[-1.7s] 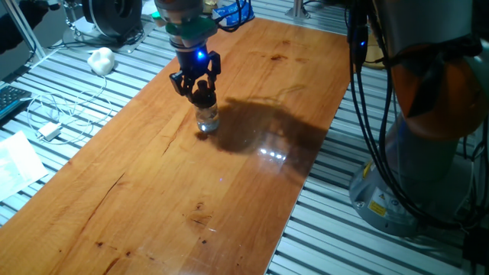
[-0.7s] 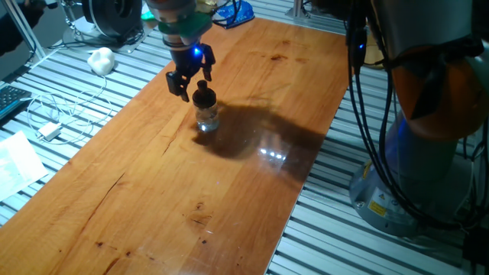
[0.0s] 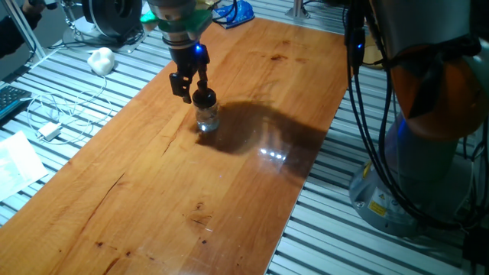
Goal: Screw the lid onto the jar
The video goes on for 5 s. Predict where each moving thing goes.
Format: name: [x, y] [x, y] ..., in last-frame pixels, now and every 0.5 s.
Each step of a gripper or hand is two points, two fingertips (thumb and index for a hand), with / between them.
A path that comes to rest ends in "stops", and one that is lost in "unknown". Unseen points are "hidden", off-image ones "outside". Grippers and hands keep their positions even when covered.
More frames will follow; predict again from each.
gripper: [188, 100]/[203, 81] [190, 101]/[201, 80] [196, 100]/[201, 83] [197, 102]/[203, 85] [198, 103]/[204, 86] [199, 104]/[205, 87] [200, 104]/[204, 89] [199, 104]/[205, 88] stops

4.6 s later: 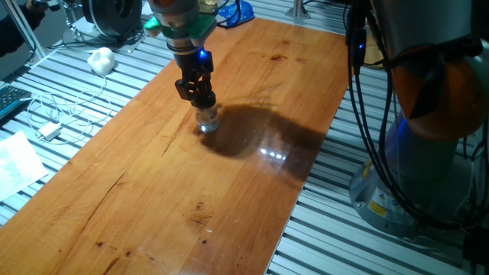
gripper: [196, 104]/[207, 89] [195, 103]/[208, 90] [194, 103]/[209, 90] [193, 102]/[211, 91] [194, 102]/[212, 92] [193, 102]/[213, 93] [194, 102]/[213, 93] [192, 102]/[214, 90] [185, 98]/[210, 81] stops

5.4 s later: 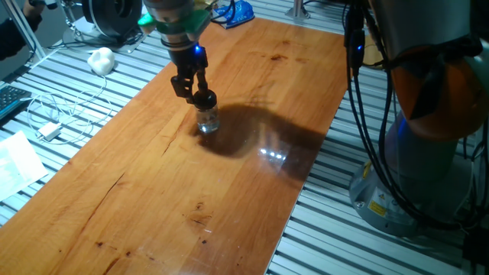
gripper: [191, 101]/[202, 85] [194, 103]/[200, 86] [199, 103]/[201, 86] [200, 104]/[202, 87] [201, 105]/[203, 88] [201, 104]/[203, 90] [200, 104]/[204, 90] stops

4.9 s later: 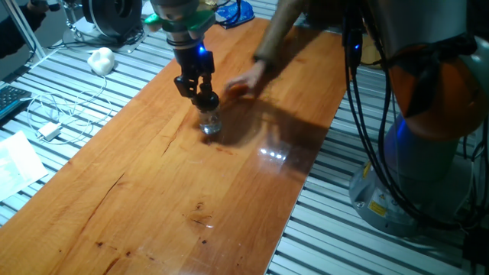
human hand: [247, 95]/[225, 89] [231, 110]/[208, 104] [221, 119]/[197, 114] stops
gripper: [197, 104]/[208, 91] [196, 104]/[208, 92] [194, 105]/[207, 94] [189, 105]/[208, 88] [187, 105]/[203, 87] [189, 106]/[198, 90] [192, 105]/[197, 89] [197, 103]/[201, 87] [200, 106]/[204, 89] stops

